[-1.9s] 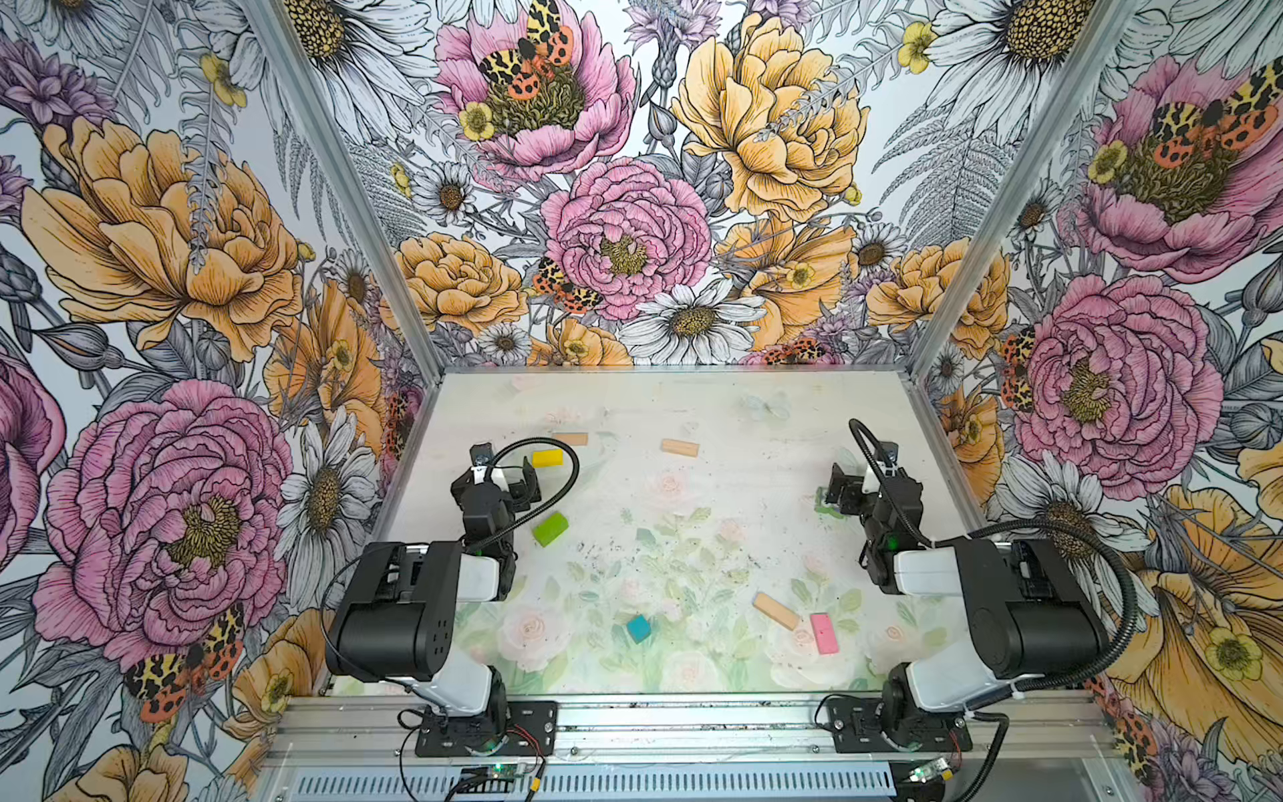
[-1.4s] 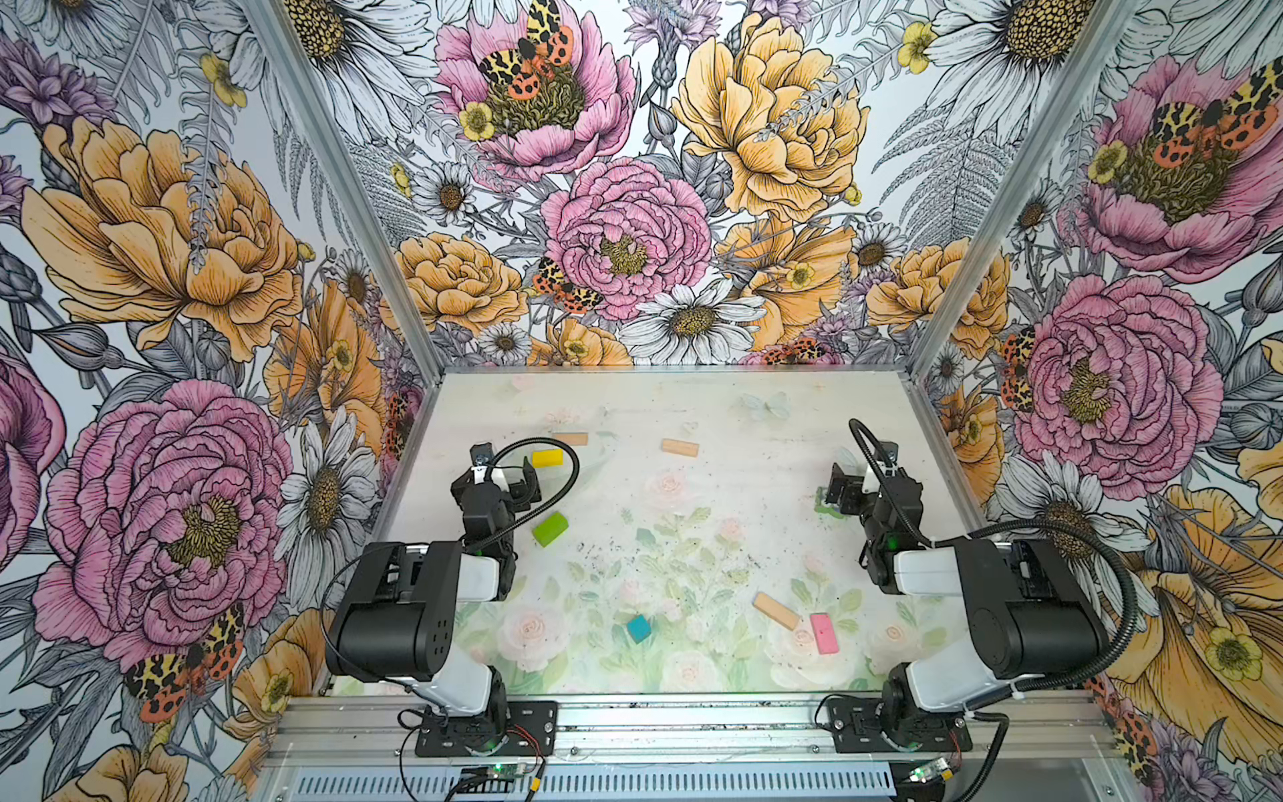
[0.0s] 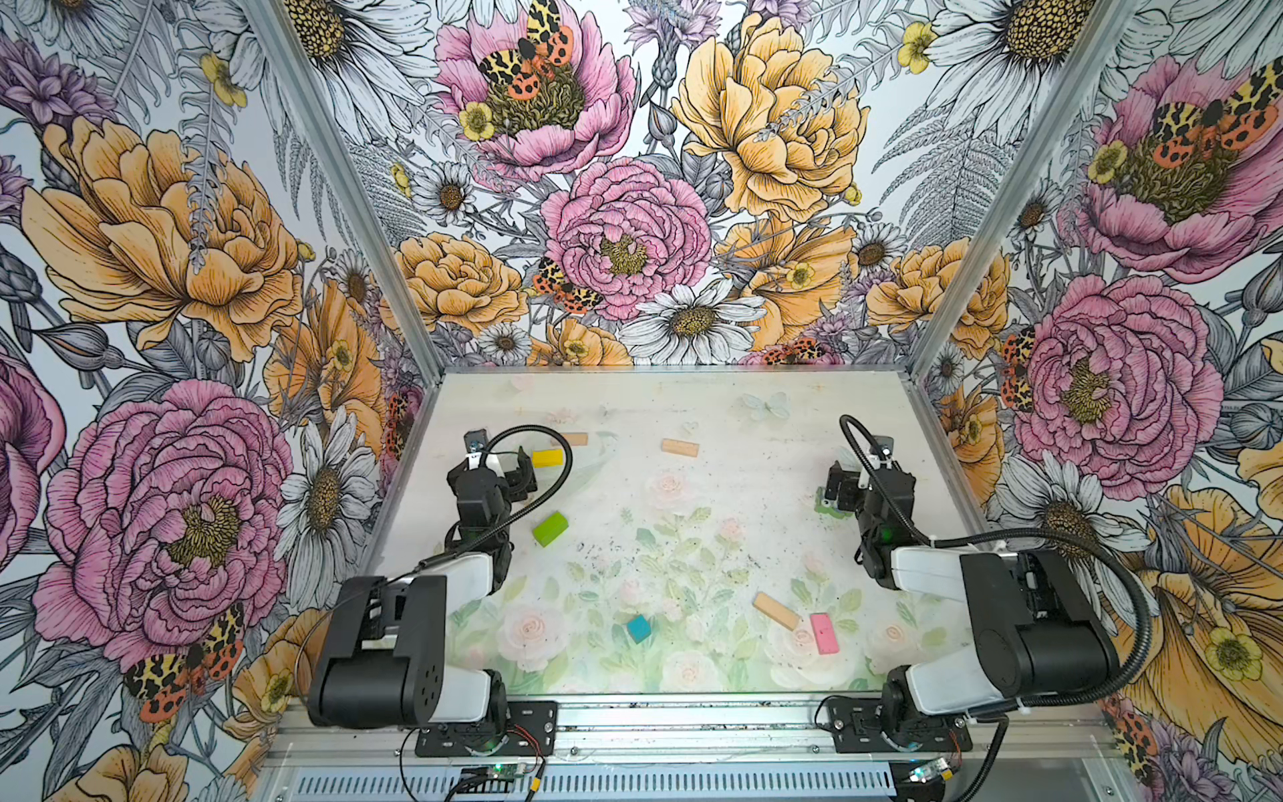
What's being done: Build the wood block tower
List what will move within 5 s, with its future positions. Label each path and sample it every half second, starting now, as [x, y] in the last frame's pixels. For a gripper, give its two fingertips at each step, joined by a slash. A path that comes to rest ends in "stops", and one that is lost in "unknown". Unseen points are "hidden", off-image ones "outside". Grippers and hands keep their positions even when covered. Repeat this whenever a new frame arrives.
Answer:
left gripper: [467, 461]/[523, 451] [509, 493]/[556, 485] [528, 503]/[572, 497] [533, 499]/[577, 493] [536, 497]/[581, 491] [532, 507]/[578, 499] [526, 513]/[572, 505] [523, 515]/[569, 507] [529, 517]/[575, 510] [549, 525]/[594, 520] [576, 538]/[620, 534]
right gripper: [834, 467]/[882, 475] [821, 443]/[829, 467] [784, 431]/[778, 460] [732, 426]/[728, 454] [687, 423]/[684, 449] [672, 423]/[668, 447] [670, 431]/[666, 451] [676, 438]/[672, 453] [690, 444]/[687, 458] [700, 452]/[699, 466] [712, 463]/[711, 478]

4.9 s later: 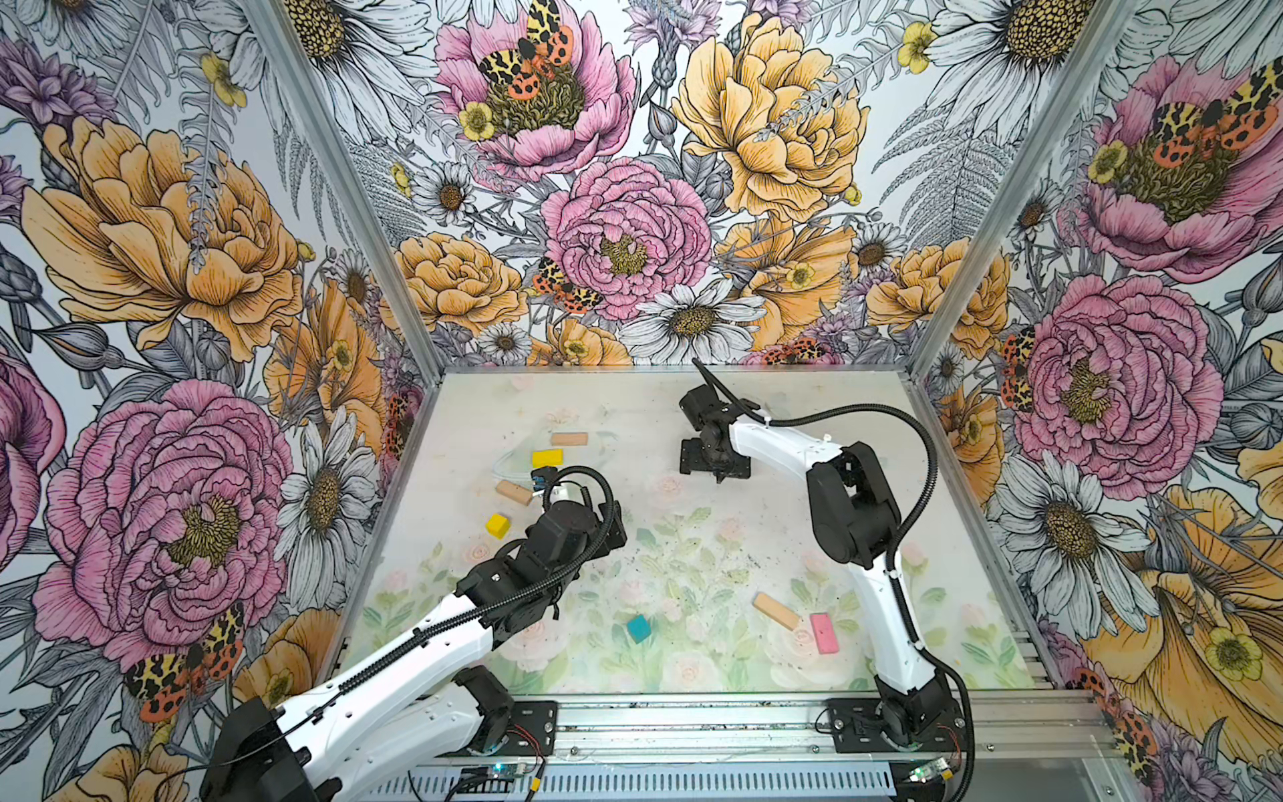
left gripper: [573, 535]/[618, 531] [591, 553]/[635, 553] [590, 564]/[634, 565] stops
right gripper: [706, 459]/[706, 473] [752, 491]/[746, 512] [758, 537]/[748, 558] [757, 575]/[745, 594] [757, 589]/[745, 607] [761, 592]/[749, 609] [763, 596]/[752, 611] [762, 599]/[754, 614] [763, 601]/[755, 614] [749, 588]/[742, 600] [731, 537]/[728, 551]

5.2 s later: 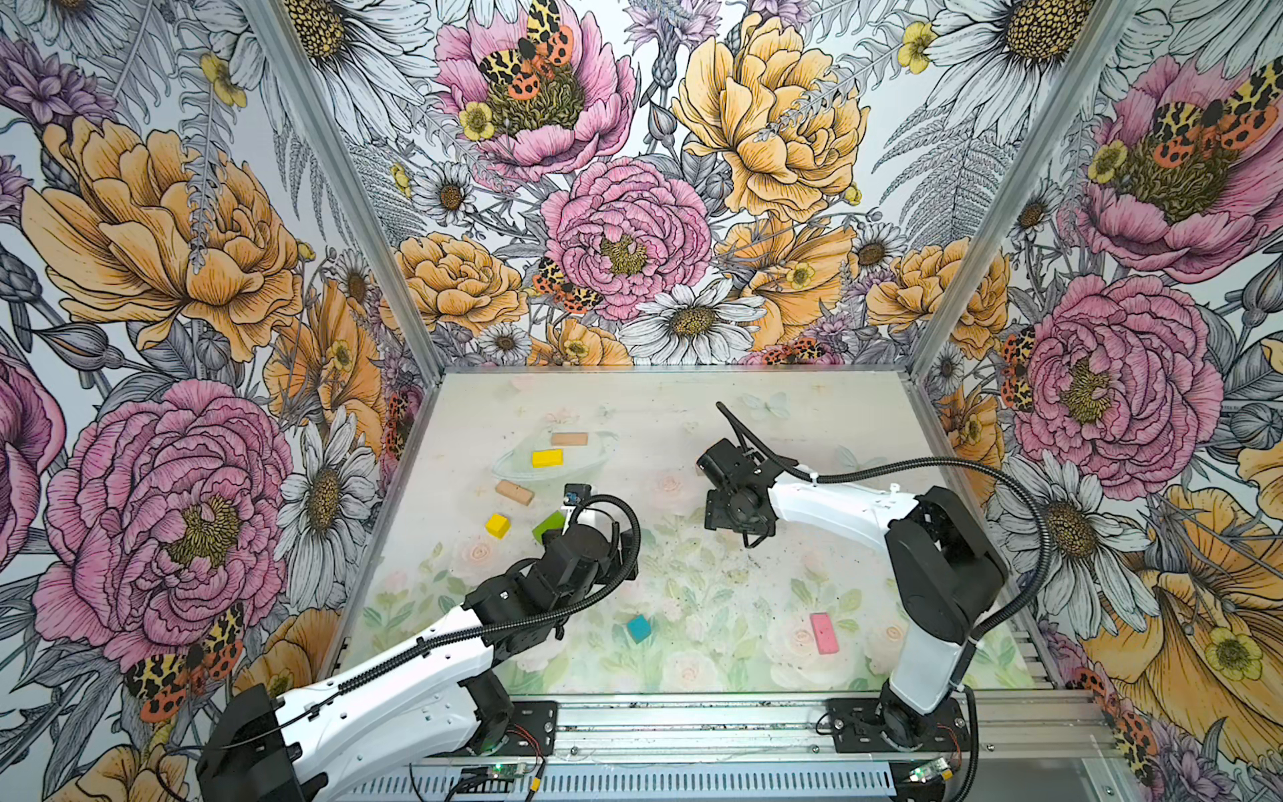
left gripper: [587, 561]/[631, 563] [591, 555]/[635, 557] [594, 549]/[638, 551] [596, 546]/[640, 548] [599, 543]/[643, 545] [591, 526]/[636, 527] [578, 500]/[622, 499] [569, 475]/[609, 474] [574, 451]/[596, 460] [580, 428]/[584, 446] [579, 426]/[579, 446]
right gripper: [726, 515]/[724, 529] [719, 499]/[718, 513] [714, 484]/[714, 498] [714, 476]/[714, 490] [713, 472]/[713, 486] [714, 465]/[714, 483] [718, 455]/[718, 479] [724, 449]/[724, 477] [733, 458]/[733, 487] [742, 467]/[742, 497] [743, 469]/[743, 499]

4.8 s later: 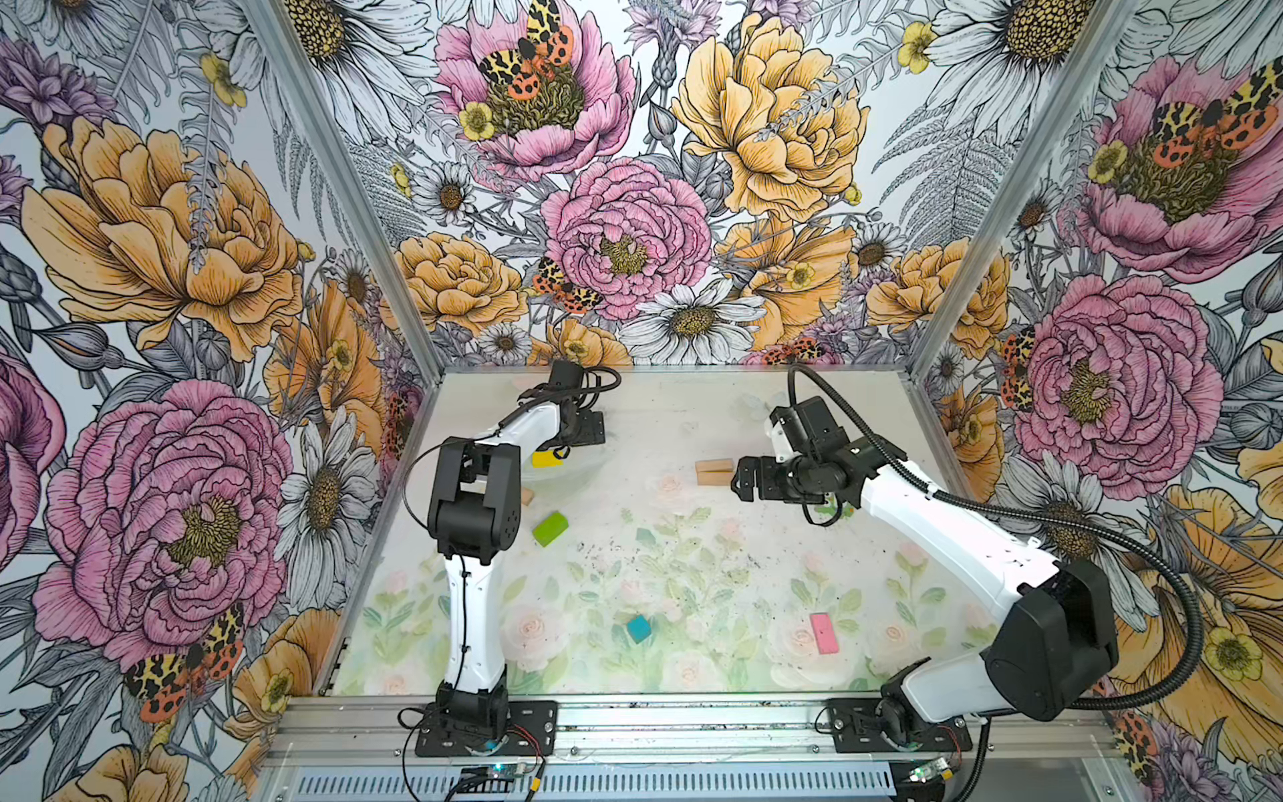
left gripper: [581, 427]/[581, 447] [575, 423]/[575, 443] [573, 422]/[573, 441] [573, 426]/[573, 444] [573, 428]/[573, 445] [572, 430]/[572, 444] [572, 431]/[572, 443] [588, 433]/[588, 445] [623, 444]/[623, 456] [670, 448]/[670, 460] [718, 444]/[718, 456]
right gripper: [744, 469]/[744, 499] [742, 469]/[742, 499] [742, 469]/[742, 499] [742, 469]/[742, 499] [742, 469]/[742, 499] [743, 469]/[743, 499] [744, 469]/[744, 499] [744, 473]/[744, 502] [746, 484]/[746, 512] [766, 491]/[765, 519] [787, 488]/[785, 516]

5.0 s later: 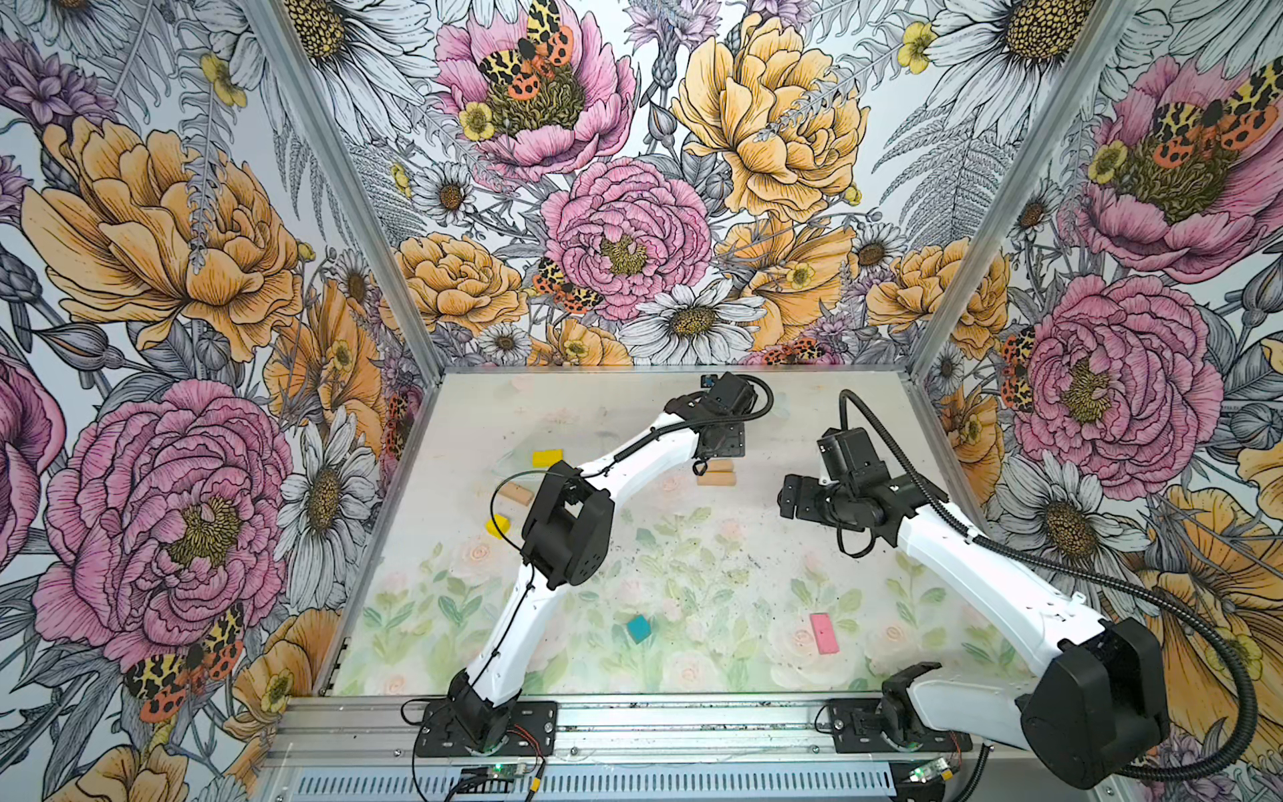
left gripper: [722, 443]/[722, 455] [722, 453]/[722, 465] [722, 455]/[722, 467] [722, 455]/[722, 467] [722, 455]/[722, 467] [722, 455]/[722, 467] [722, 455]/[722, 467] [722, 455]/[722, 467] [726, 451]/[726, 467] [718, 436]/[718, 454] [680, 460]/[680, 478]

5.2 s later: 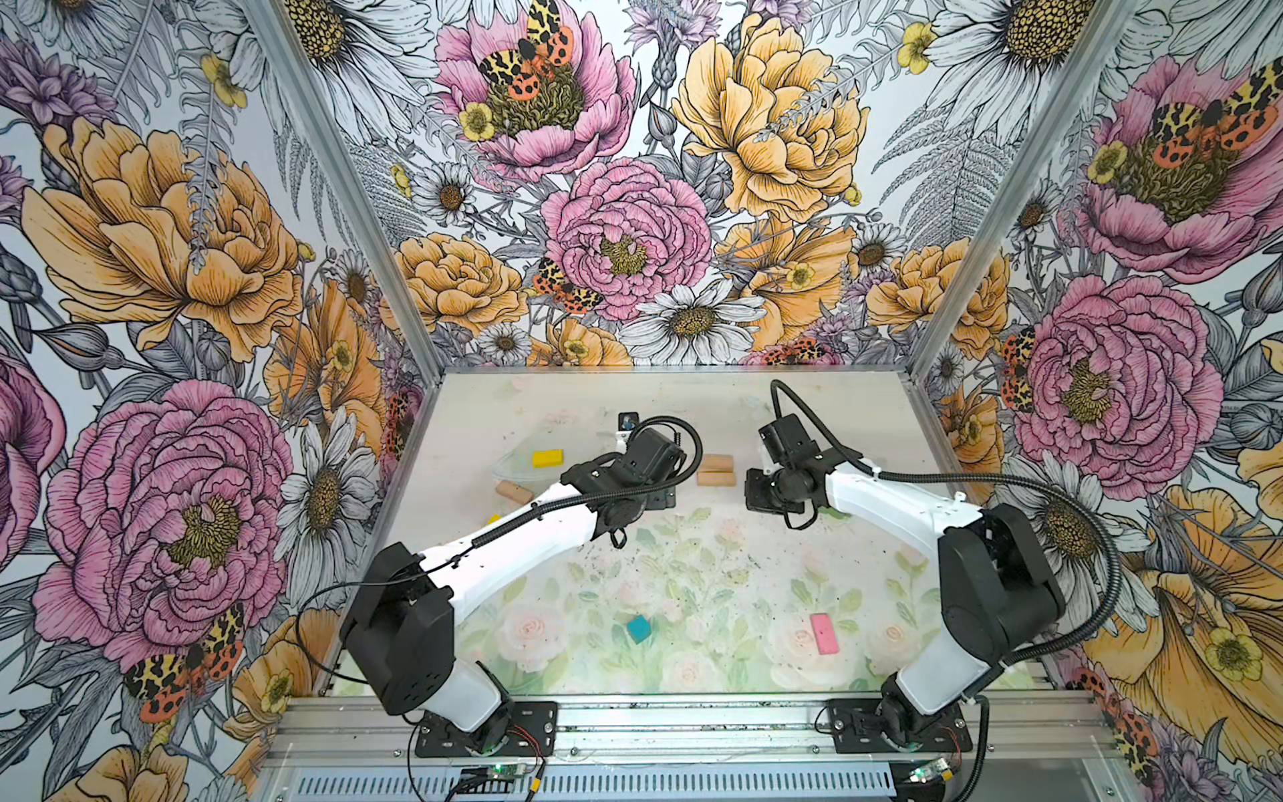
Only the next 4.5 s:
left gripper: [654, 491]/[654, 509] [629, 495]/[631, 513] [635, 491]/[638, 509] [634, 489]/[636, 508] [634, 489]/[635, 507] [595, 488]/[600, 506] [556, 503]/[564, 521] [531, 499]/[540, 515] [522, 482]/[530, 498] [531, 485]/[537, 499]
right gripper: [756, 485]/[756, 509] [732, 477]/[732, 497] [726, 475]/[726, 495] [724, 470]/[726, 490] [725, 469]/[726, 489] [722, 439]/[724, 464] [714, 442]/[717, 468] stops

